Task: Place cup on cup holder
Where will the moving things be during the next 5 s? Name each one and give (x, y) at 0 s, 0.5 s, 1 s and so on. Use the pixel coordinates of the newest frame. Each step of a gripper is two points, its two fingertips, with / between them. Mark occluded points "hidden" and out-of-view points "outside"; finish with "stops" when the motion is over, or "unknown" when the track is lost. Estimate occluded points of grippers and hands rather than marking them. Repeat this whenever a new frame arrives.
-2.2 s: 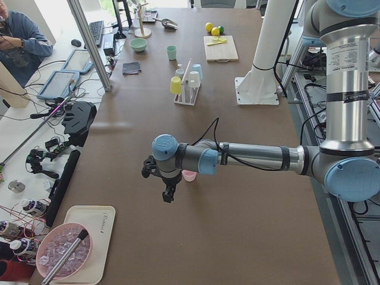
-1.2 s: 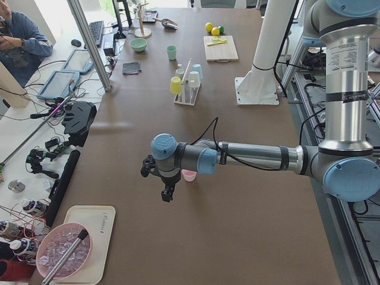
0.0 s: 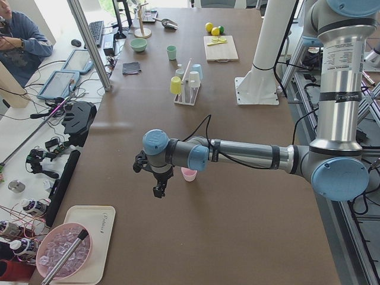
robot's left gripper: (163, 195)/(171, 177) (151, 189)/(160, 172) (142, 183)/(150, 166) (141, 181)/(148, 163) (141, 181)/(149, 163) (139, 176)/(147, 159) (136, 168)/(143, 152) (145, 167)/(151, 153) (153, 166)/(161, 154) (163, 165)/(172, 153) (172, 166)/(181, 154)
robot's right gripper: (191, 7)/(190, 2) (191, 7)/(189, 2) (191, 7)/(189, 1) (186, 6)/(184, 0) (182, 13)/(180, 7) (177, 20)/(175, 15) (172, 30)/(170, 24) (160, 39)/(159, 33) (158, 49)/(155, 43) (159, 54)/(158, 48) (163, 57)/(162, 51)

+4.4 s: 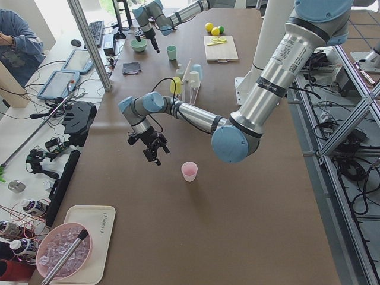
pink cup: (189, 171) (189, 171) (189, 171) (189, 171) (189, 171) (189, 171) (189, 171) (188, 172) (183, 167) (173, 149) (165, 131)
green cup: (172, 52) (172, 52) (172, 52) (172, 52) (172, 52) (172, 52) (168, 47) (160, 40) (154, 36) (150, 35) (147, 34)
robot's left gripper: (162, 165)/(170, 154) (170, 166)/(179, 154) (175, 168)/(185, 156) (176, 170)/(187, 159) (177, 173)/(189, 162) (180, 176)/(192, 165) (186, 179)/(196, 167) (189, 180)/(197, 169) (181, 178)/(189, 169) (163, 158)/(171, 149) (162, 138)/(168, 128)
robot's right gripper: (158, 53)/(157, 47) (162, 56)/(161, 50) (167, 60)/(167, 53) (170, 59)/(169, 52) (172, 58)/(171, 51) (173, 58)/(172, 52) (168, 52)/(168, 47) (161, 48)/(161, 43) (153, 43)/(151, 39) (145, 42)/(143, 39) (145, 38)/(143, 36)

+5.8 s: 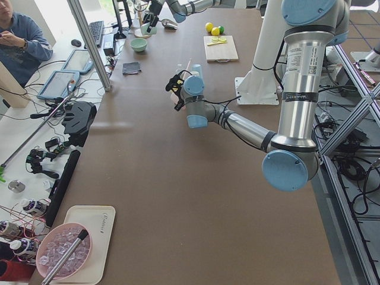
pink cup: (179, 98) (185, 88) (192, 77) (194, 72) (192, 71) (190, 71) (188, 73) (188, 74) (188, 76) (189, 84) (189, 88)
green cup: (148, 29) (156, 38) (163, 48) (169, 54) (173, 58) (175, 60) (177, 61) (178, 62) (179, 62) (179, 66) (179, 68)
robot's left gripper: (178, 107)/(185, 98) (184, 90)/(192, 82) (190, 82)/(198, 74) (190, 77)/(197, 71) (188, 76)/(195, 70) (184, 78)/(191, 72) (183, 80)/(189, 73) (183, 81)/(189, 75) (183, 83)/(189, 76) stops
robot's right gripper: (147, 32)/(142, 30) (153, 39)/(147, 38) (161, 48)/(155, 48) (170, 56)/(163, 56) (174, 57)/(166, 57) (177, 61)/(169, 61) (178, 62)/(170, 63) (179, 63)/(171, 63) (180, 62)/(172, 63) (179, 58)/(169, 59) (172, 53)/(162, 53)

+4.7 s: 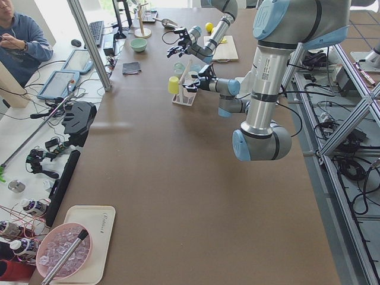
robot's left gripper: (183, 85)/(191, 77) (184, 85)/(192, 76) (174, 99)/(183, 91) (154, 142)/(163, 130) (156, 190)/(160, 170) (177, 214)/(177, 190) (183, 218)/(182, 194) (179, 218)/(176, 194) (173, 220)/(171, 196) (172, 221)/(170, 197) (172, 223)/(171, 199)
robot's right gripper: (178, 56)/(167, 57) (168, 51)/(158, 51) (158, 40)/(151, 37) (159, 34)/(154, 28) (165, 26)/(163, 18) (174, 18)/(172, 10) (182, 11)/(182, 5) (184, 11)/(183, 6) (181, 9)/(182, 4) stops

